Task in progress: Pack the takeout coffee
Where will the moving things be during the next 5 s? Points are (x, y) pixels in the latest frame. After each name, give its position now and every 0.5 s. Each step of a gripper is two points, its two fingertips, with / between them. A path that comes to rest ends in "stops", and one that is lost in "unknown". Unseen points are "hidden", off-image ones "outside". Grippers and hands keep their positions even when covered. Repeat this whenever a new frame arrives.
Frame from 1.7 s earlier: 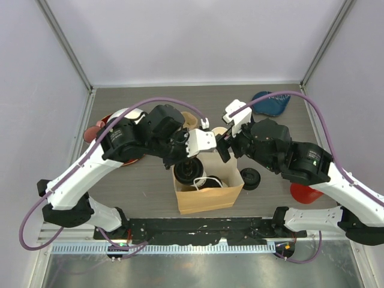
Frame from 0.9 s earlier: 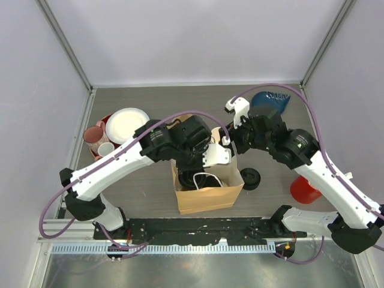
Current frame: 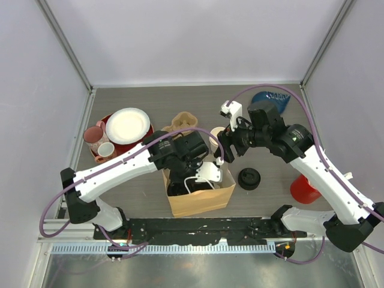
brown paper bag: (200, 186) (196, 187) (193, 188) (193, 187) (192, 186) stops
coffee cup with black lid: (203, 187) (200, 188) (197, 189) stops
robot's left gripper: (184, 182)/(184, 183) (182, 184)/(182, 185) (179, 186)/(179, 186) (179, 186)/(179, 187) (176, 185)/(176, 185) (174, 185)/(174, 185) (174, 183)/(174, 183) (173, 180)/(172, 186) (178, 166)/(177, 177) (180, 148)/(181, 162) (161, 118)/(169, 133)
robot's right gripper: (215, 155)/(225, 143) (214, 157)/(224, 144) (213, 158)/(227, 149) (213, 163)/(219, 159) (218, 159)/(218, 159) stops

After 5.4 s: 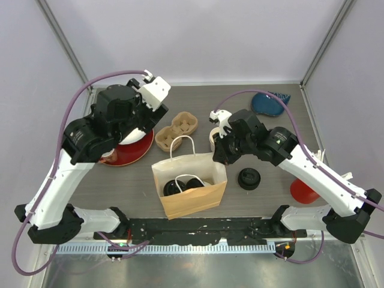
robot's left gripper: (139, 97)/(156, 112) (128, 90)/(147, 100) (123, 95)/(142, 104) (118, 102)/(138, 109) (110, 113)/(128, 118) (121, 122)/(136, 127) (122, 123)/(137, 128) stops
robot's right gripper: (214, 159)/(215, 158) (207, 160)/(219, 149) (206, 152)/(220, 137) (210, 123)/(230, 110) (224, 107)/(244, 100) (285, 114)/(310, 117) (310, 144)/(325, 149) (317, 143)/(331, 149) (316, 146)/(327, 151) (323, 148)/(323, 148) (328, 144)/(328, 144)

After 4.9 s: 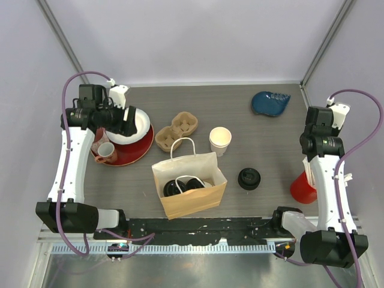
white wrapped straw: (314, 172) (314, 172) (314, 172) (314, 172) (314, 172) (314, 172) (311, 171) (301, 170) (299, 171) (301, 171) (303, 171)
robot's left gripper: (122, 126)/(136, 130) (122, 125)/(137, 130) (121, 123)/(136, 129) (122, 123)/(136, 129) (122, 123)/(137, 129) (122, 123)/(137, 129) (125, 124)/(139, 129) (129, 121)/(142, 128) (138, 117)/(150, 126) (147, 119)/(159, 128) (169, 123)/(178, 135)
robot's right gripper: (328, 144)/(328, 144) (327, 144)/(329, 145) (323, 146)/(330, 149) (318, 149)/(324, 151) (322, 149)/(322, 149) (323, 147)/(323, 147) (328, 142)/(328, 142) (335, 137)/(335, 137) (343, 132)/(343, 132) (342, 138)/(342, 138) (337, 139)/(337, 139)

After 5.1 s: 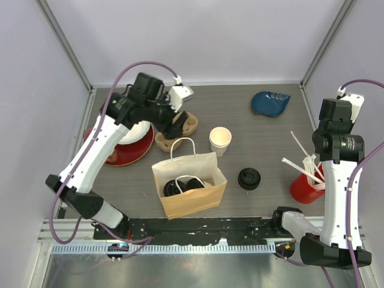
white wrapped straw: (303, 171) (303, 171) (304, 172) (304, 172) (304, 172) (305, 172) (307, 171) (304, 171) (292, 162) (278, 149) (236, 124)
white wrapped straw: (308, 155) (308, 155) (311, 157) (312, 158) (312, 158) (312, 159) (312, 160) (313, 168) (313, 172) stops
robot's left gripper: (174, 123)/(183, 135) (266, 120)/(271, 136) (294, 142)/(296, 155) (288, 153)/(291, 168) (292, 155)/(294, 168) (295, 156)/(297, 165) (298, 160)/(298, 160) (294, 160)/(294, 161) (292, 154)/(292, 154) (277, 146)/(277, 146) (218, 115)/(218, 115)
robot's right gripper: (337, 138)/(337, 138) (331, 138)/(332, 138) (333, 143)/(333, 143) (333, 143)/(333, 143) (331, 143)/(331, 143) (331, 143)/(331, 143) (330, 144)/(330, 144) stops

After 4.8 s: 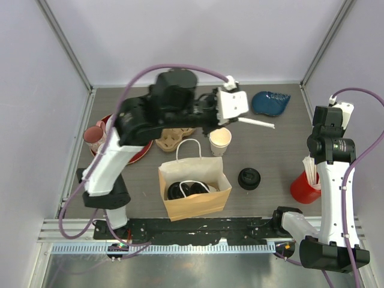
white wrapped straw: (253, 122) (197, 129) (187, 141) (185, 158) (198, 164) (192, 177) (190, 182) stops
robot's left gripper: (239, 119)/(239, 120) (174, 130)/(174, 130) (165, 141)/(165, 141) (162, 156)/(162, 156) (183, 156)/(183, 156) (192, 133)/(193, 160) (199, 131)/(200, 157) (199, 130)/(200, 157) (199, 130)/(200, 156) (198, 127)/(200, 154) (198, 126)/(200, 154)
robot's right gripper: (329, 145)/(329, 145) (327, 146)/(327, 146) (327, 146)/(327, 146) (327, 146)/(327, 146) (326, 146)/(326, 146) (327, 147)/(327, 147) (331, 153)/(331, 153) (331, 154)/(334, 155) (328, 149)/(338, 154) (322, 152)/(333, 157) (323, 152)/(328, 154)

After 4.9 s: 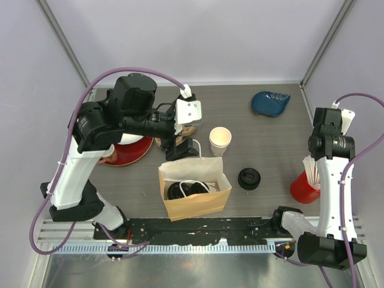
white wrapped straw: (318, 172) (318, 172) (320, 170) (322, 167) (324, 155) (309, 124) (253, 116) (223, 155) (220, 160) (219, 158) (206, 169)
robot's left gripper: (198, 126)/(200, 154) (198, 126)/(199, 154) (198, 126)/(199, 154) (198, 126)/(199, 154) (198, 126)/(199, 154) (191, 121)/(196, 147) (153, 111)/(165, 133) (131, 114)/(147, 133) (132, 116)/(148, 135) (134, 117)/(149, 136) (136, 116)/(151, 134)
robot's right gripper: (323, 152)/(328, 154) (324, 154)/(324, 154) (331, 148)/(331, 148) (337, 146)/(337, 146) (345, 138)/(345, 138) (341, 122)/(341, 122) (281, 100)/(281, 100) (261, 154)/(261, 154) (254, 142)/(254, 142) (248, 142)/(248, 142) (227, 151)/(229, 147)

